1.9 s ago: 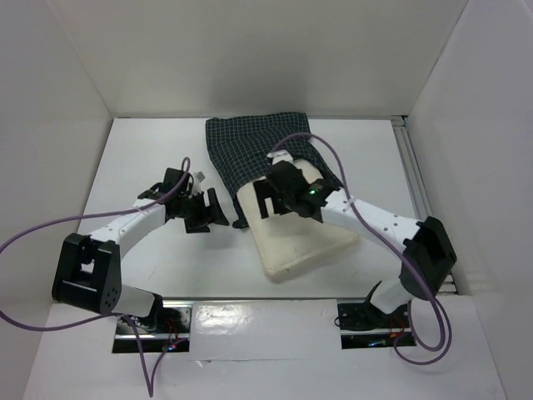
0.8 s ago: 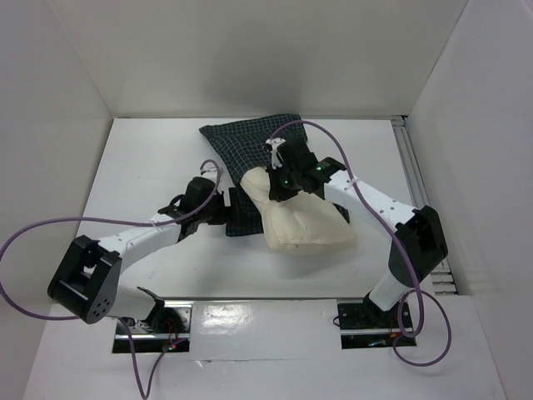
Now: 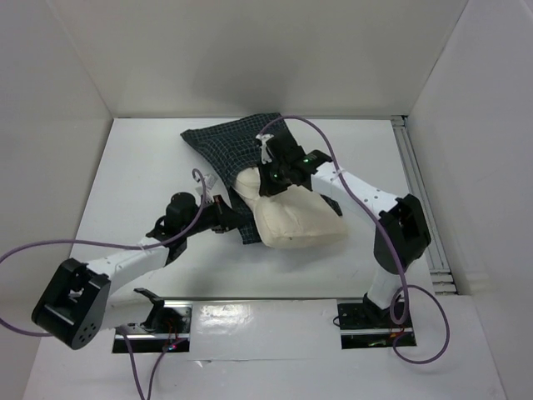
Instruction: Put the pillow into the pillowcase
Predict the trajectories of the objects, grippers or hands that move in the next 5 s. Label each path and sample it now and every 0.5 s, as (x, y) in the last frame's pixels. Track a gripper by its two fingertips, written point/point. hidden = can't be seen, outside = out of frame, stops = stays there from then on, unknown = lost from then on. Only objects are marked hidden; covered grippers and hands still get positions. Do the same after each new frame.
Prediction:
cream pillow: (289, 202) (251, 163) (251, 198) (251, 199) (202, 239) (197, 242) (199, 233) (200, 228) (203, 218) (222, 213) (237, 209)
dark checked pillowcase: (261, 173) (211, 173) (190, 184) (189, 185) (178, 192) (177, 193) (181, 193) (185, 192) (194, 185) (218, 185) (237, 186)
robot's left gripper: (248, 219)/(248, 219) (250, 218)/(250, 218) (220, 224)/(237, 224) (214, 218)/(231, 212) (213, 211)/(236, 207) (217, 225)/(242, 227) (219, 206)/(219, 206) (219, 201)/(219, 201) (222, 191)/(222, 191) (236, 182)/(236, 182) (250, 192)/(273, 192)
robot's right gripper: (262, 193)/(262, 193) (243, 148)/(243, 148) (223, 213)/(244, 203) (298, 177)/(314, 179) (263, 227)/(284, 225) (279, 213)/(302, 214) (257, 216)/(278, 215) (236, 207)/(244, 204) (250, 206)/(250, 206) (269, 217)/(269, 217) (289, 222)/(313, 217)

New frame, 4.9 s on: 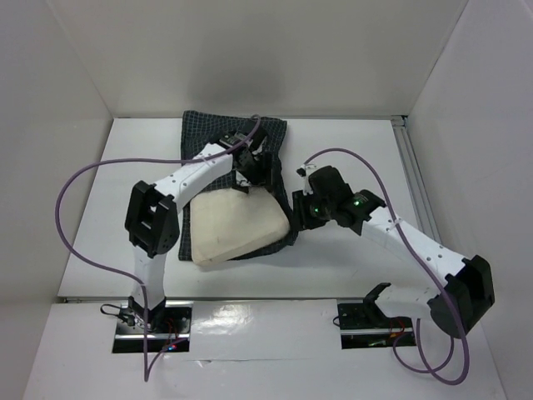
cream pillow: (236, 210) (239, 208) (241, 205) (253, 196) (261, 191) (260, 191) (249, 176) (233, 162) (227, 182) stops
dark checked pillowcase: (236, 185) (238, 187) (239, 186) (245, 185) (251, 185) (251, 185) (240, 179) (222, 175) (217, 188) stops
robot's left gripper: (247, 191)/(269, 190) (185, 171)/(207, 162) (156, 232)/(173, 214) (189, 228)/(208, 219) (203, 232)/(225, 227) (226, 224)/(226, 224) (229, 221)/(229, 221) (236, 216)/(236, 216) (217, 229)/(235, 231) (240, 198)/(267, 206) (252, 201)/(273, 216)
robot's right gripper: (291, 225)/(299, 222) (250, 199)/(276, 189) (207, 228)/(214, 223) (252, 197)/(252, 197) (254, 200)/(254, 200) (254, 198)/(254, 198) (241, 188)/(241, 188) (229, 174)/(229, 174) (240, 205)/(262, 196) (309, 206)/(332, 212) (314, 212)/(335, 220)

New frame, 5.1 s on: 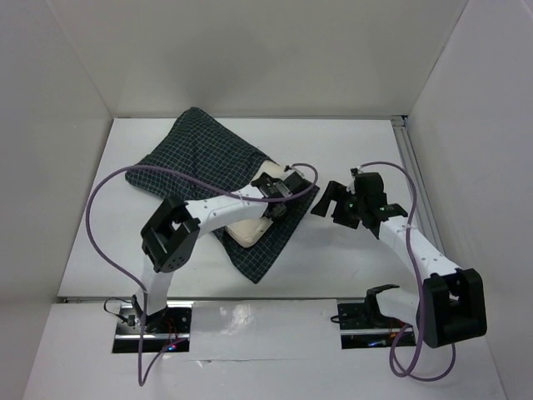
cream pillow: (227, 182) (218, 164) (230, 163) (229, 160) (229, 161) (235, 159) (259, 160) (277, 163) (250, 184) (240, 218) (245, 214)
dark checked pillowcase: (217, 188) (216, 175) (231, 179) (231, 179) (226, 176) (237, 173) (269, 169) (290, 168) (241, 188) (220, 234) (227, 227)
robot's left gripper: (252, 199)/(271, 213) (240, 170)/(240, 170) (260, 170)/(260, 170) (254, 150)/(254, 150) (255, 150)/(255, 150) (243, 159)/(243, 159) (246, 175)/(246, 175) (249, 176)/(249, 176) (243, 184)/(243, 184) (279, 205)/(279, 205) (275, 195)/(275, 195)
robot's right gripper: (312, 211)/(333, 220) (288, 215)/(307, 221) (274, 186)/(287, 190) (263, 175)/(279, 179) (259, 171)/(264, 173) (287, 173)/(287, 173) (298, 182)/(298, 182) (310, 200)/(310, 200) (266, 174)/(266, 174) (275, 190)/(275, 190) (290, 205)/(290, 205)

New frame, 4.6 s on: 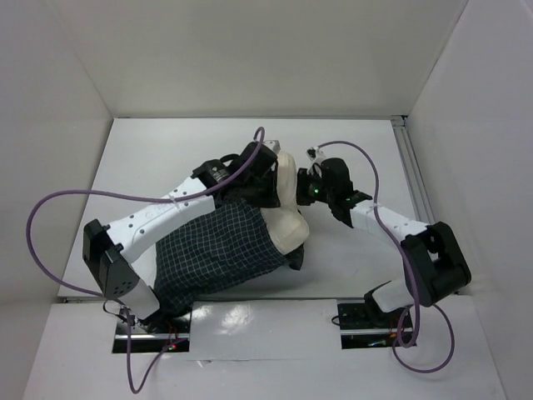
cream pillow: (242, 222) (246, 213) (249, 209) (243, 201) (241, 199) (240, 196) (242, 193) (242, 192) (239, 192) (236, 193) (237, 188)
dark checked pillowcase: (223, 240) (228, 226) (236, 221) (234, 206) (236, 200) (236, 195) (241, 193) (242, 195) (237, 196) (231, 194) (231, 190)
robot's left gripper: (277, 203)/(277, 203) (275, 197)/(275, 197) (267, 197)/(267, 197) (262, 210)/(262, 210) (266, 212)/(266, 212) (272, 211)/(272, 211) (276, 209)/(276, 209) (278, 209)/(278, 209) (261, 204)/(280, 207) (256, 225)/(281, 236) (266, 223)/(266, 223)
robot's right gripper: (279, 195)/(279, 195) (290, 206)/(290, 206) (306, 211)/(306, 211) (317, 205)/(317, 205) (313, 186)/(313, 186) (305, 167)/(305, 167) (301, 164)/(301, 164) (305, 179)/(312, 180) (319, 188)/(332, 192) (317, 201)/(333, 206) (305, 212)/(320, 216)

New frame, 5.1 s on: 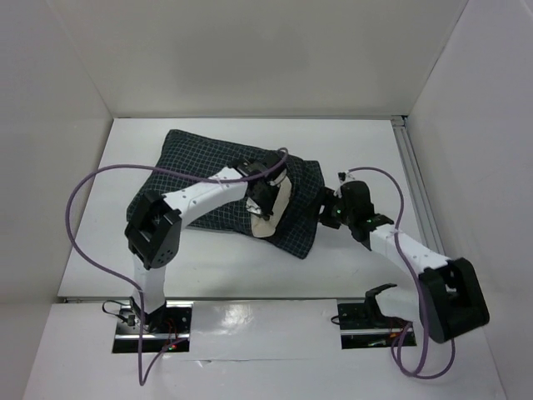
cream pillow: (237, 187) (234, 181) (234, 181) (234, 180) (234, 178) (230, 176) (238, 187) (237, 190) (240, 190) (245, 189) (256, 184)
dark checked pillowcase: (231, 189) (234, 185) (234, 185) (232, 183) (236, 181) (232, 177) (246, 190) (241, 193) (246, 193) (251, 191) (258, 186)
robot's left gripper: (266, 218)/(266, 218) (263, 207)/(263, 207) (263, 206)/(263, 206) (264, 204)/(264, 204) (266, 196)/(266, 196) (274, 205)/(274, 205) (271, 197)/(277, 195) (245, 184)/(253, 182) (251, 200)/(269, 201) (264, 204)/(264, 204) (285, 174)/(290, 174)
robot's right gripper: (301, 212)/(315, 217) (283, 194)/(295, 199) (286, 188)/(291, 190) (282, 192)/(282, 192) (278, 198)/(278, 198) (268, 207)/(268, 207) (282, 201)/(282, 201) (272, 200)/(277, 198) (305, 185)/(320, 185) (298, 241)/(317, 245) (322, 220)/(322, 220)

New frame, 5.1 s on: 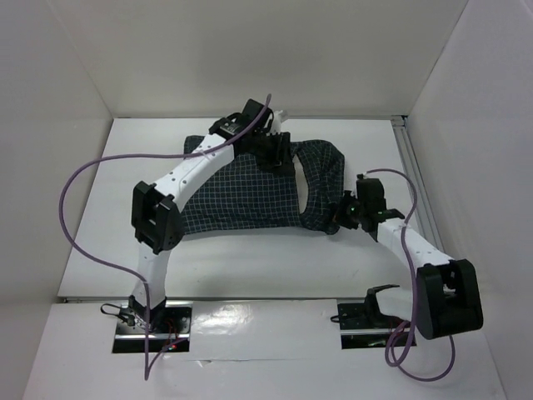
cream pillow: (257, 183) (257, 183) (257, 183) (257, 182) (257, 182) (256, 181) (253, 176) (249, 162) (252, 179) (257, 166) (256, 161)
dark checked pillowcase: (259, 185) (259, 186) (259, 185) (261, 184) (261, 184) (260, 184) (257, 178) (249, 158) (254, 176) (261, 164) (260, 160)
robot's left gripper: (282, 173)/(294, 172) (163, 217)/(181, 197) (171, 238)/(188, 218) (180, 220)/(180, 220) (177, 214)/(177, 214) (169, 202)/(169, 202) (168, 188)/(168, 188) (122, 123)/(122, 123) (144, 140)/(144, 140) (153, 155)/(168, 139) (178, 188)/(190, 176)
robot's right gripper: (328, 218)/(328, 218) (326, 207)/(347, 218) (326, 209)/(347, 220) (326, 216)/(347, 228) (333, 223)/(355, 235) (323, 227)/(342, 236) (333, 223)/(333, 223) (357, 131)/(357, 131) (355, 143)/(355, 143) (331, 143)/(354, 154) (313, 161)/(325, 167)

